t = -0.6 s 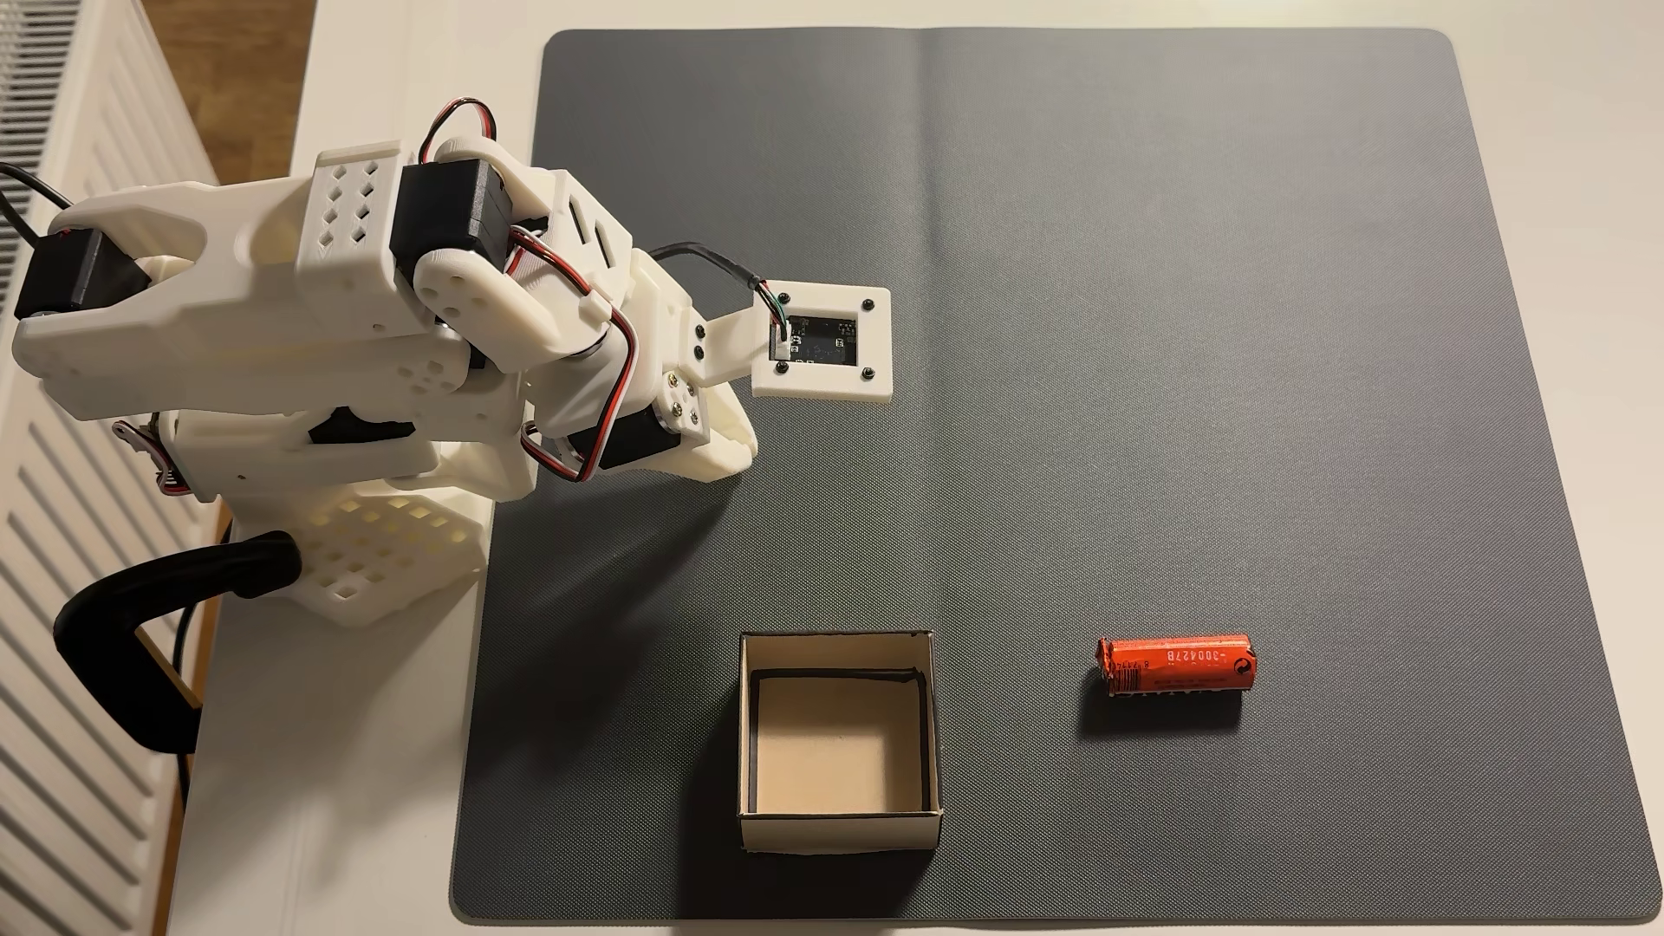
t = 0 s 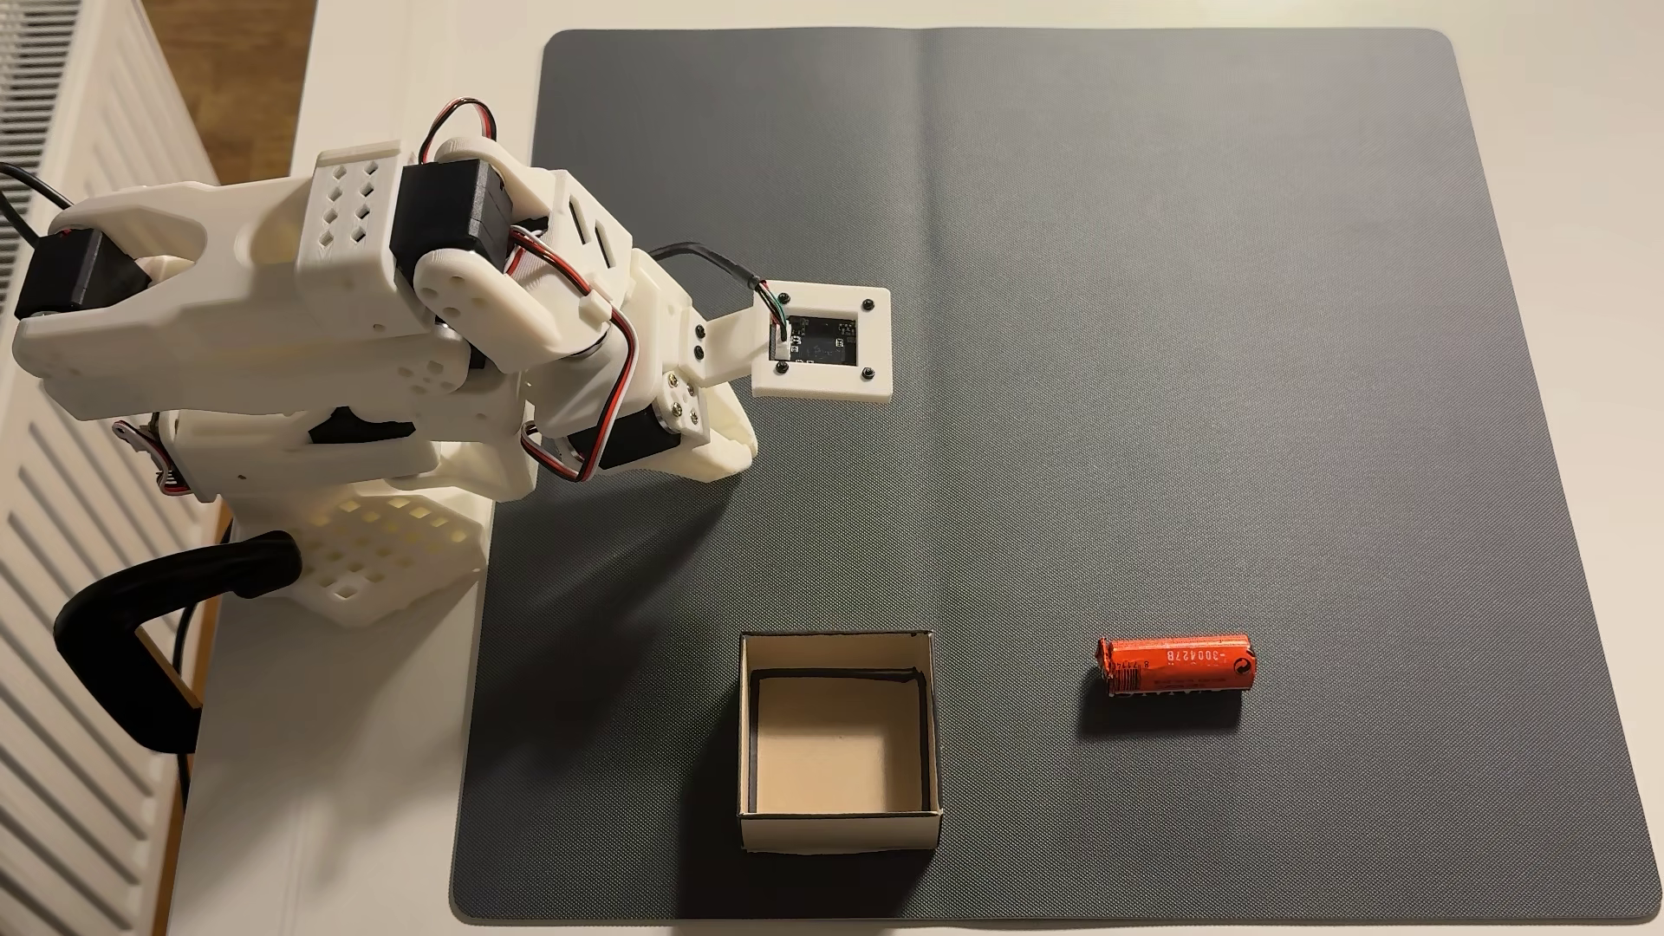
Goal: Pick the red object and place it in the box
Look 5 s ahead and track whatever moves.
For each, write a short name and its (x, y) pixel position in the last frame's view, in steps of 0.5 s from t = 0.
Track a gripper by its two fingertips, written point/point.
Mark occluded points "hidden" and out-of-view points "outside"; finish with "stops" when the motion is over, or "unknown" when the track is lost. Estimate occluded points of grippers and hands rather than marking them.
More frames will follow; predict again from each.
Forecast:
red cylindrical battery: (1175, 666) (1175, 666) (1175, 666) (1175, 666) (1175, 666) (1175, 666) (1175, 666) (1176, 660) (1170, 616) (1131, 497) (996, 517)
gripper: (784, 480)/(783, 480) (784, 480)/(783, 480) (787, 468)/(787, 468) (795, 395)/(795, 395) (950, 457)/(950, 457) (1090, 628)/(1009, 614) (1138, 672)/(1038, 655) (1166, 662)/(1066, 647) (1159, 667)/(1128, 662) (1139, 558)/(1106, 555) (1015, 557)/(981, 558)

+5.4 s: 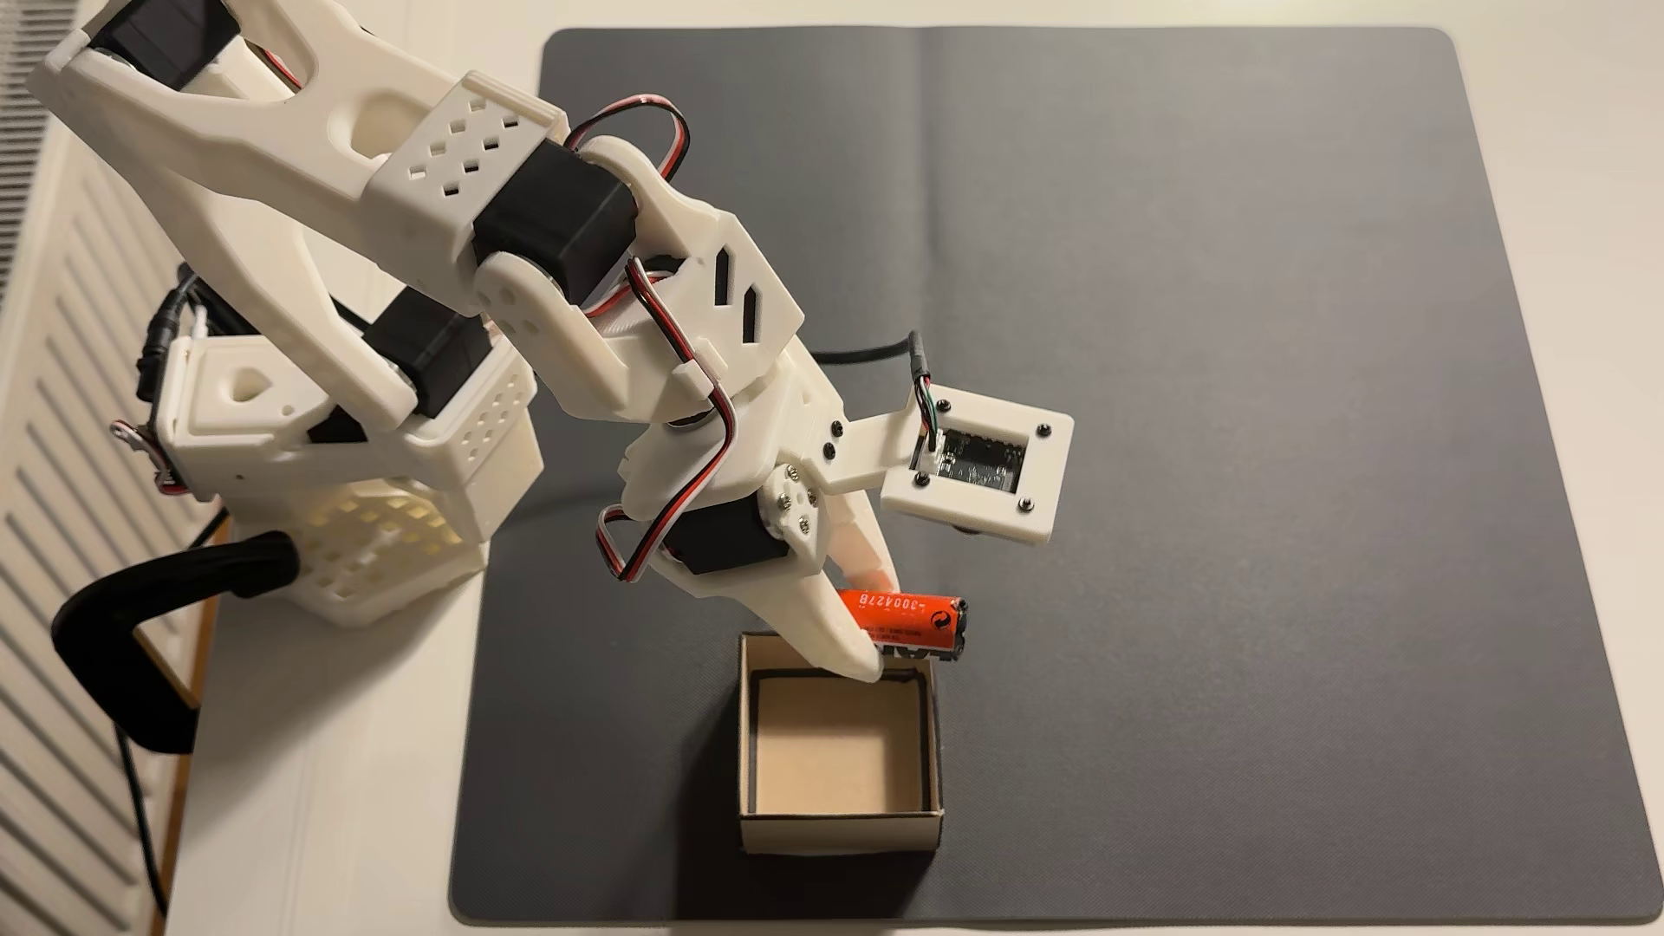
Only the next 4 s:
red cylindrical battery: (881, 619) (853, 640) (842, 731) (836, 769) stops
gripper: (918, 651)/(887, 651) (894, 662)/(857, 663) (912, 626)/(873, 628) (926, 418)/(926, 418) (892, 412)/(892, 412) (829, 474)/(829, 474) (785, 486)/(785, 486) stops

